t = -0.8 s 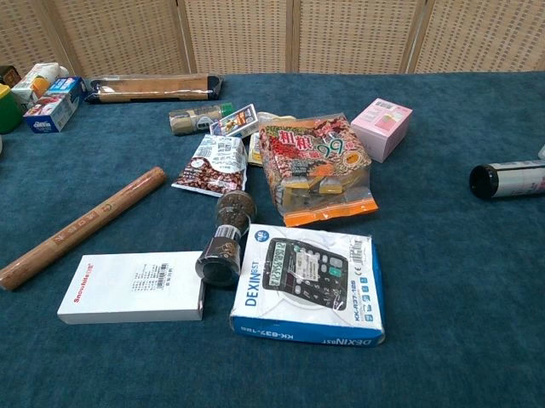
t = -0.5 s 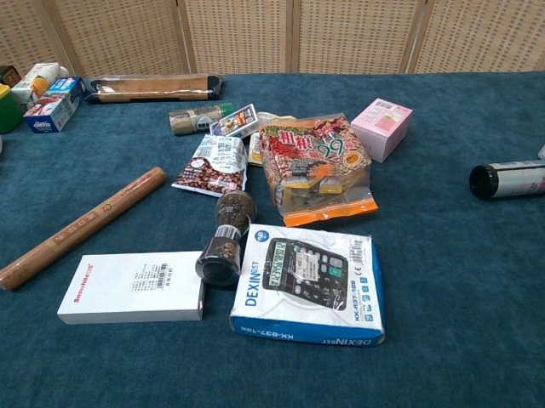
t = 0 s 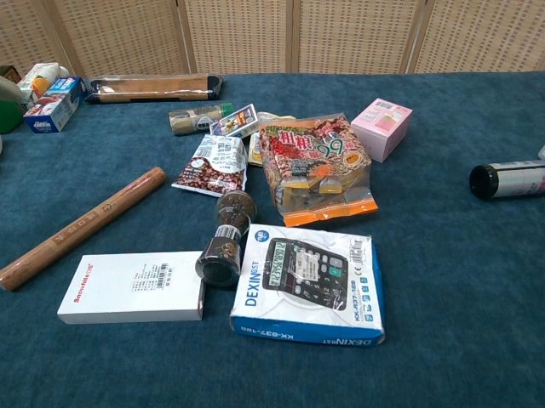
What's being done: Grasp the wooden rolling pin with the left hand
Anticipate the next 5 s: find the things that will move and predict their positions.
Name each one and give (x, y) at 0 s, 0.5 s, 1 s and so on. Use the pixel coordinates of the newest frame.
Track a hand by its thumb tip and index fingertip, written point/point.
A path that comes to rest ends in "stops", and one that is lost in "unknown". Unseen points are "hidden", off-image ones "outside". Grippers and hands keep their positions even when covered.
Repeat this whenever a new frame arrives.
wooden rolling pin: (84, 226) (84, 226) (84, 226) (84, 226) (84, 226) (85, 228) (86, 230) (75, 226) (62, 216) (37, 177) (8, 138)
left robot hand: outside outside (0, 226)/(43, 174) (4, 244)/(84, 196) (22, 254)/(117, 208) (36, 261)/(131, 219) (51, 255)/(116, 228) (56, 249)/(97, 229) (57, 237)/(79, 223) (45, 195)/(54, 178) (25, 115)/(11, 100)

